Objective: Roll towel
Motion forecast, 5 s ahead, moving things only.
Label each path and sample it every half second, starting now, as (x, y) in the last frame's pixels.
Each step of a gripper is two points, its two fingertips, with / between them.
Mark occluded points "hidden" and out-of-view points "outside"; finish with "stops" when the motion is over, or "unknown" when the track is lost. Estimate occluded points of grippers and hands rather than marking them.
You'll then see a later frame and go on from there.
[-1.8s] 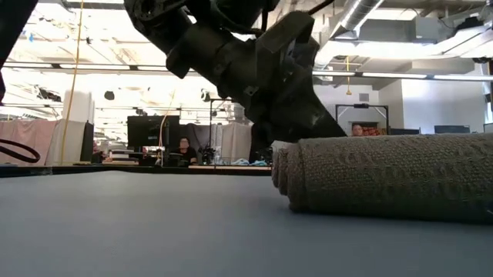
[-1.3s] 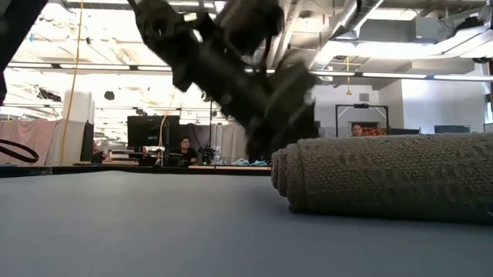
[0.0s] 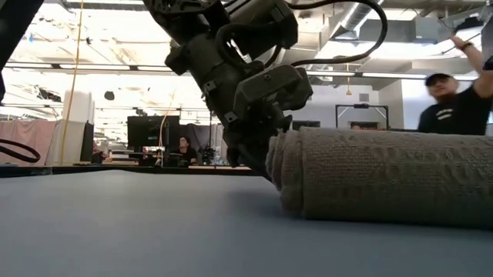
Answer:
rolled gray-brown towel: (391, 177) (391, 178) (391, 179) (391, 179) (391, 182) (391, 183) (391, 182) (393, 189) (386, 187) (381, 185) (380, 185)
left gripper: (302, 189)/(285, 189) (321, 156)/(314, 137) (341, 123)/(344, 85) (360, 90)/(373, 32) (356, 144)/(382, 117) (344, 155)/(327, 155) (342, 156)/(327, 158) (339, 178)/(322, 175) (321, 178)/(308, 176) (310, 177)/(299, 177) (308, 174)/(297, 175)

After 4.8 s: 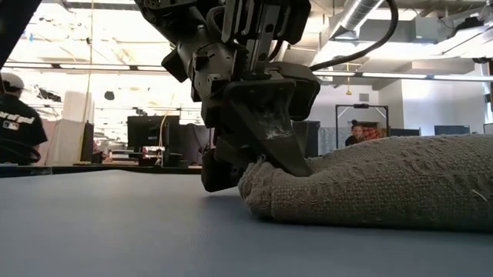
rolled gray-brown towel: (381, 185) (377, 185) (385, 178) (400, 175) (404, 172) (404, 172) (409, 178) (414, 181) (401, 178) (380, 173) (367, 160)
left gripper: (310, 177)/(299, 177) (305, 168)/(294, 172) (274, 141)/(265, 143) (322, 92)/(313, 85) (333, 163)/(338, 152) (331, 145)/(340, 134) (331, 179)/(343, 156) (346, 190)/(353, 177) (326, 179)/(328, 175) (283, 168)/(281, 168) (255, 138)/(254, 150)

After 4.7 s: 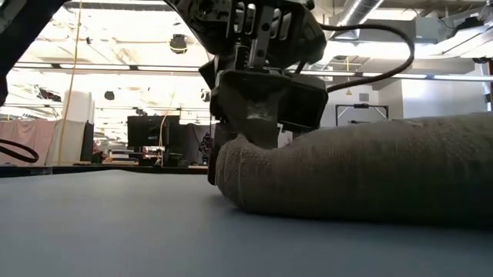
rolled gray-brown towel: (371, 172) (364, 152) (364, 160) (364, 167) (364, 169) (364, 169) (357, 168) (349, 166) (240, 161) (120, 158) (90, 159)
left gripper: (267, 163)/(262, 165) (248, 122)/(248, 140) (252, 126)/(250, 140) (278, 110)/(275, 112) (368, 61)/(362, 43) (451, 103)/(428, 127) (411, 137)/(393, 148) (371, 171)/(357, 170) (257, 176)/(247, 173) (147, 165)/(137, 165) (126, 163)/(104, 159)

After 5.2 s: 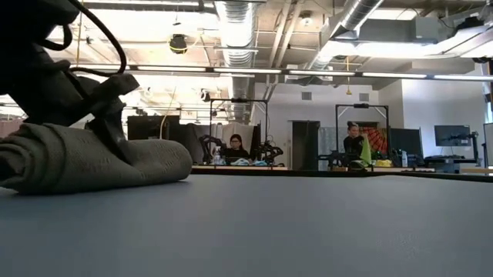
rolled gray-brown towel: (92, 160) (91, 160) (91, 160) (91, 160) (69, 161) (50, 163) (32, 165) (33, 164) (31, 163) stops
left gripper: (132, 163)/(102, 158) (132, 122)/(106, 138) (160, 99)/(139, 109) (151, 163)/(132, 156) (130, 172)/(109, 166) (83, 178)/(64, 171) (18, 182)/(3, 174) (25, 173)/(8, 166) (31, 157)/(16, 152) (38, 148)/(22, 147) (52, 123)/(29, 129)

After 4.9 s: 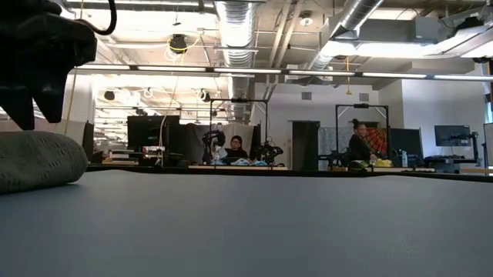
left gripper: (55, 122)/(28, 130) (40, 131)/(30, 132) (32, 139)/(22, 138) (28, 74)/(16, 75) (14, 77)/(2, 79) (48, 42)/(37, 43) outside outside (126, 35)/(125, 32) (126, 57)/(124, 54) (120, 68)/(119, 65)
right gripper: outside outside outside outside outside outside outside outside (344, 58)/(345, 56) (351, 93)/(353, 90) (377, 85)/(379, 82)

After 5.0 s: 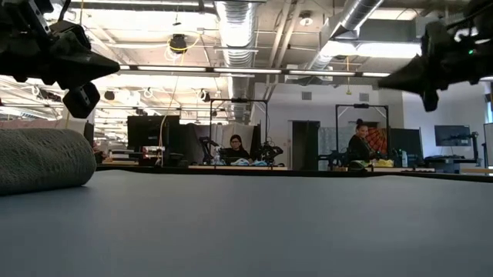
left gripper: (120, 68)/(119, 65) (120, 68)/(119, 65) (121, 71)/(120, 68) (125, 79)/(124, 76) (123, 76)/(122, 73) stops
right gripper: (377, 85)/(379, 82) (375, 85)/(377, 82) (374, 90)/(375, 87) (372, 100)/(374, 97) stops

